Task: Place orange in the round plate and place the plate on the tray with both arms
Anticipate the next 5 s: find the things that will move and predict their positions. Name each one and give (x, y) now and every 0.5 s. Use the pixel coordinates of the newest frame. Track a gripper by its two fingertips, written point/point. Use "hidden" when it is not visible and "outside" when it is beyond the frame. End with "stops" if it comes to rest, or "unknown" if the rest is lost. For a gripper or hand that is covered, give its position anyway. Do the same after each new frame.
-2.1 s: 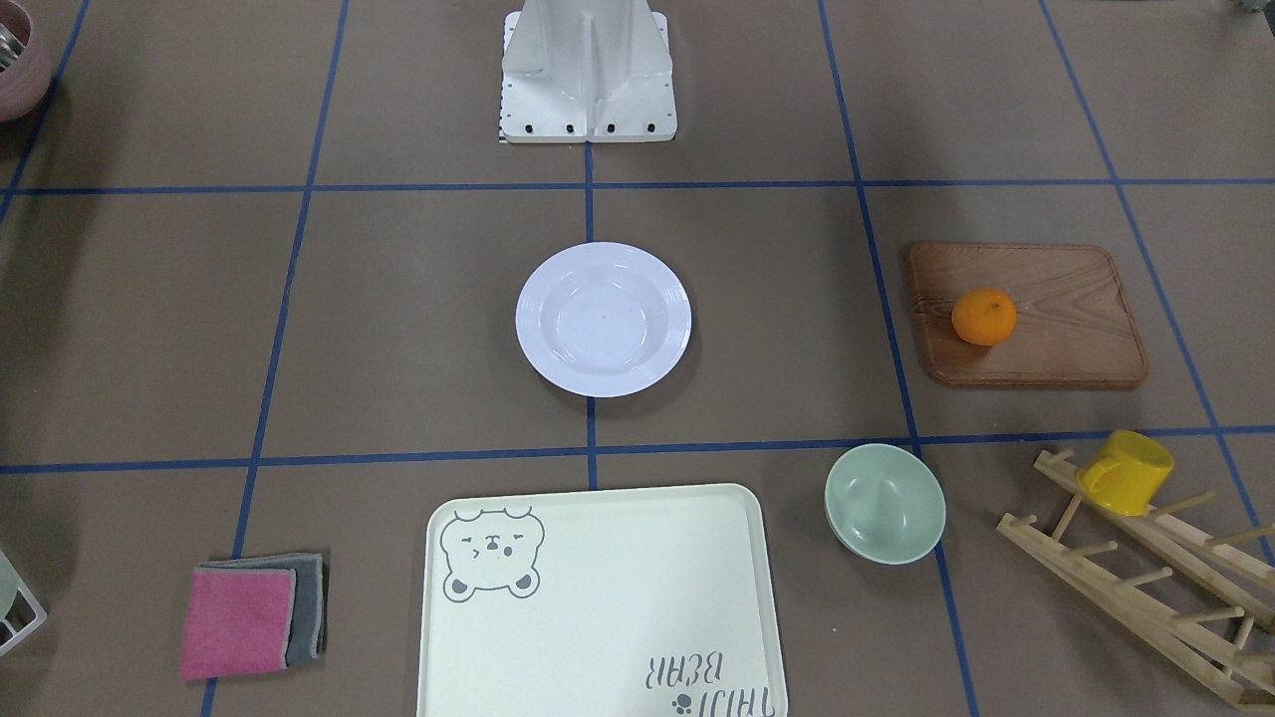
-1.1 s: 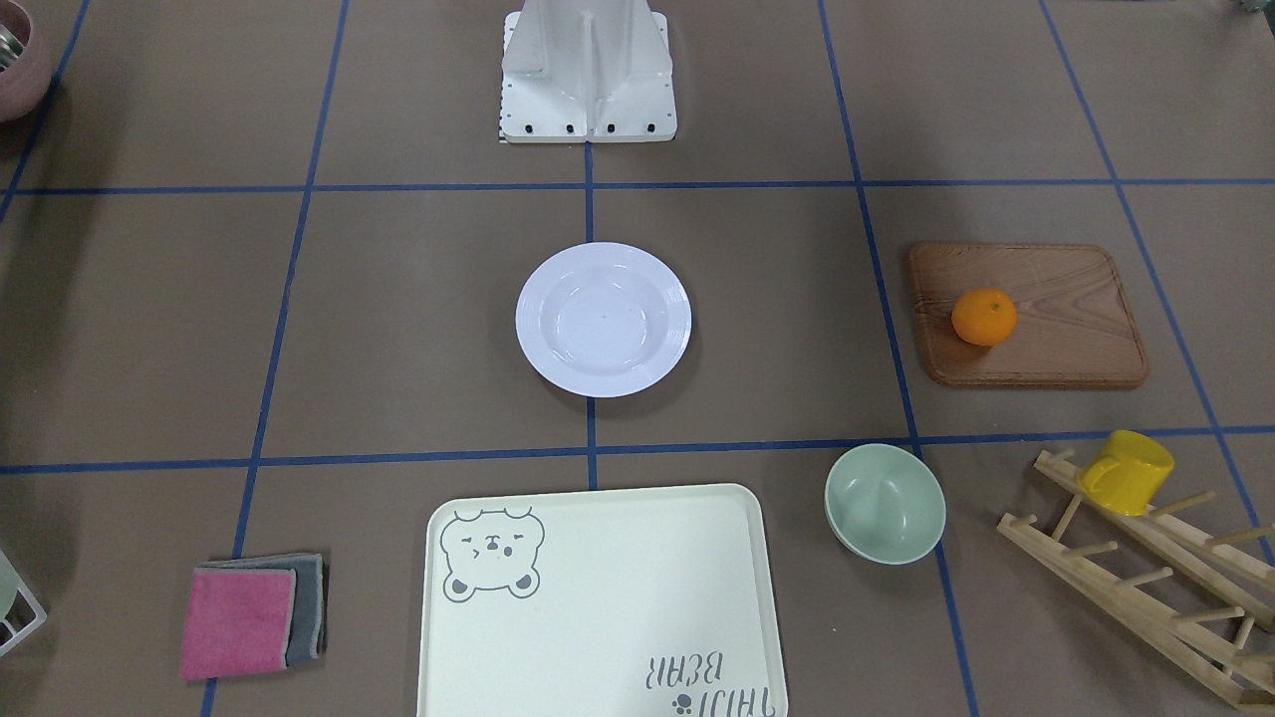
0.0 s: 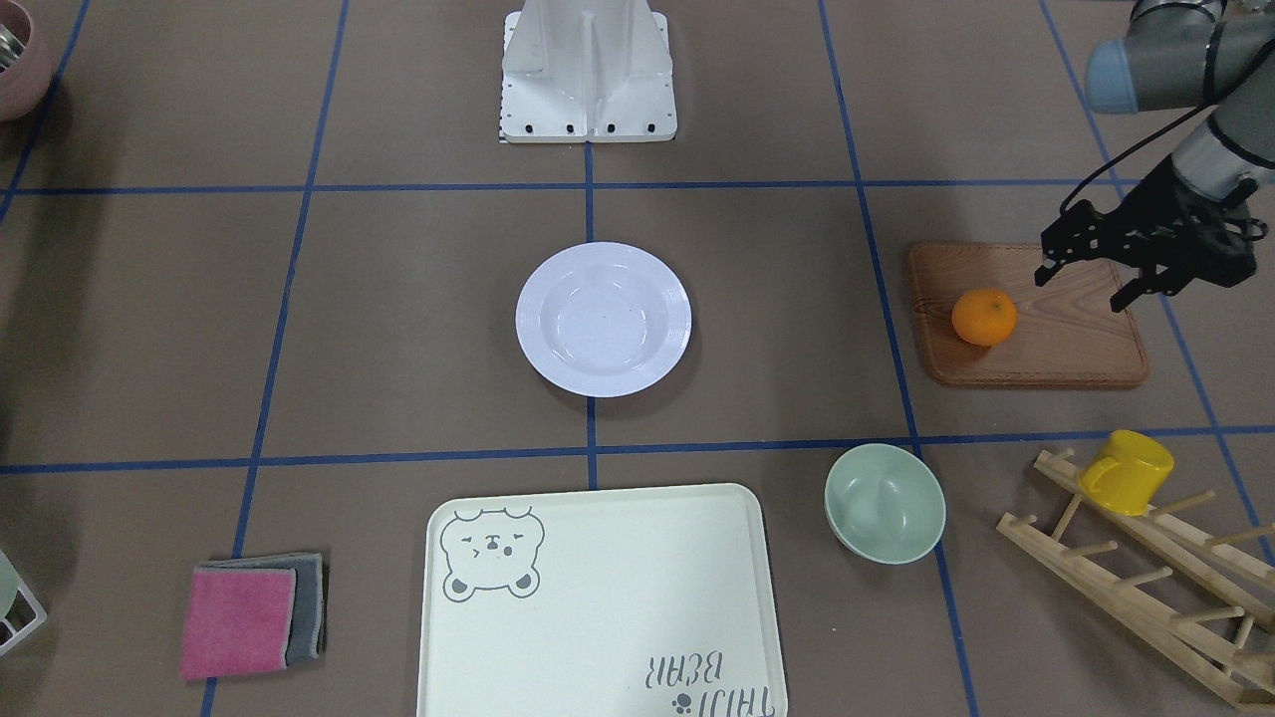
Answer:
orange: (984, 317) (984, 317) (984, 317) (979, 316) (955, 312) (891, 303) (731, 282) (655, 283) (629, 297) (603, 311) (600, 313)
robot's left gripper: (1113, 307)/(1042, 282) (1036, 314)/(967, 297) (1021, 318)/(954, 302) (1013, 332)/(947, 316) (996, 336)/(942, 322) (923, 329)/(866, 313) (758, 299)/(699, 289) (645, 302)/(589, 297) (632, 331)/(579, 327) (632, 324)/(562, 314) (772, 320)/(694, 304)
robot's right gripper: outside outside outside outside outside outside outside outside (77, 303)/(1, 324) (156, 284)/(89, 300) (272, 284)/(219, 289)

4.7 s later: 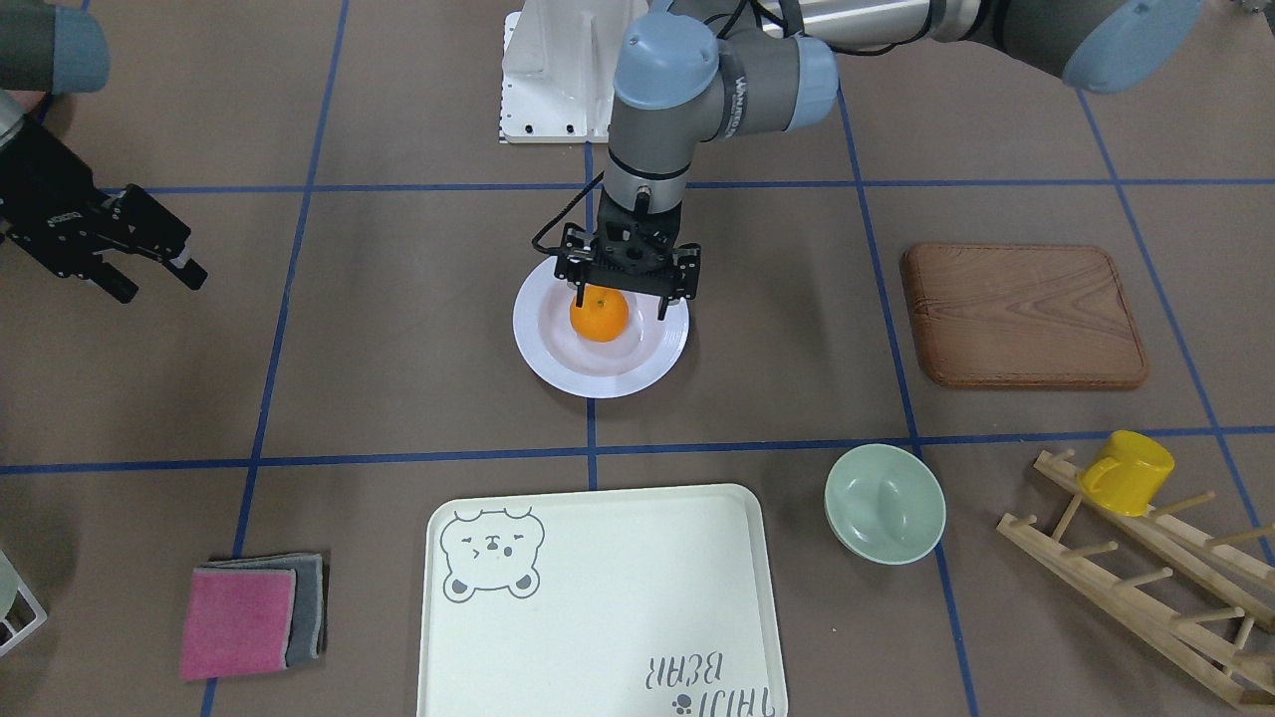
orange: (600, 313) (600, 313) (600, 313) (600, 313) (600, 313) (600, 313) (600, 313) (603, 328) (609, 353) (612, 389) (598, 490)
white round plate: (600, 319) (600, 319) (600, 319) (600, 319) (600, 319) (600, 319) (600, 319) (600, 326) (601, 337) (600, 360) (592, 458)
robot's left gripper: (659, 319)/(586, 307) (881, 331)/(799, 310) (1178, 332)/(1088, 307) outside outside outside outside outside outside outside outside
robot's right gripper: (200, 283)/(136, 297) (318, 285)/(275, 285) (405, 242)/(377, 244) (466, 200)/(445, 207) (527, 211)/(507, 215) (539, 249)/(516, 249) (548, 270)/(528, 269) (560, 288)/(546, 286) (560, 283)/(558, 283) (546, 306)/(545, 307) (534, 412)/(534, 412)

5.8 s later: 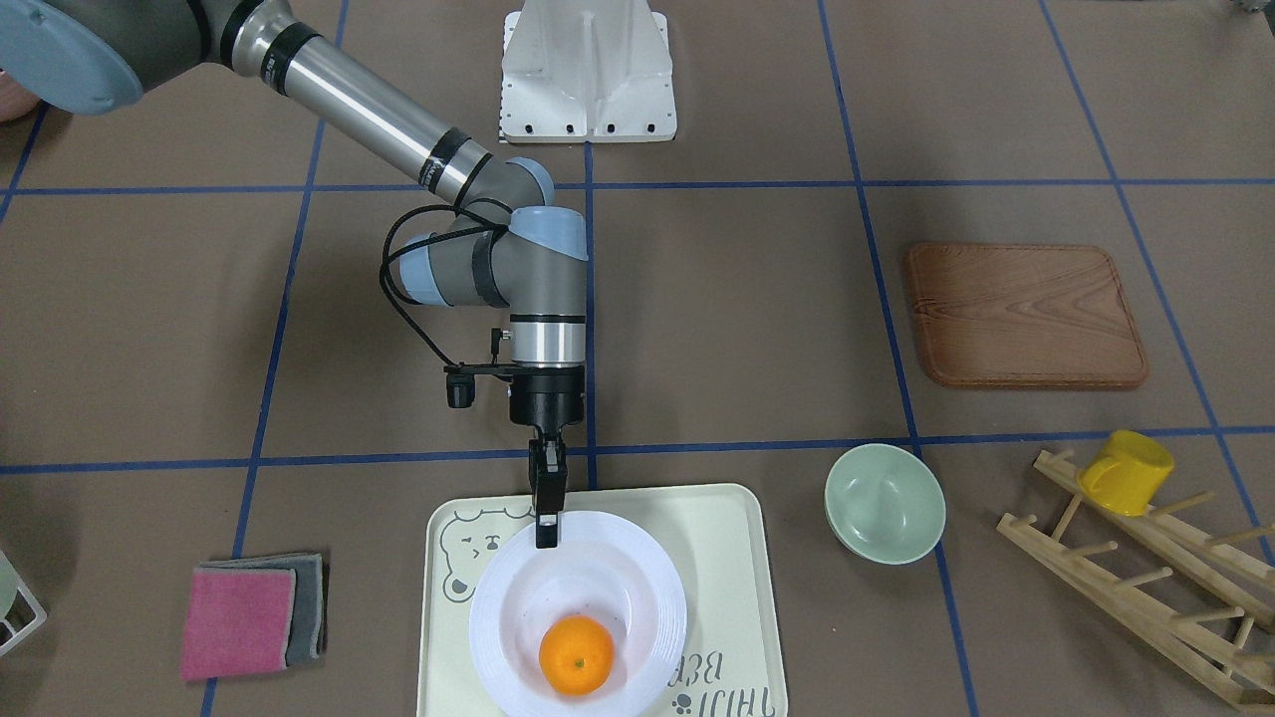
robot's right gripper: (548, 544)/(548, 542) (552, 495)/(531, 477) (480, 459)/(421, 438) (233, 461)/(138, 451) outside outside outside outside stops

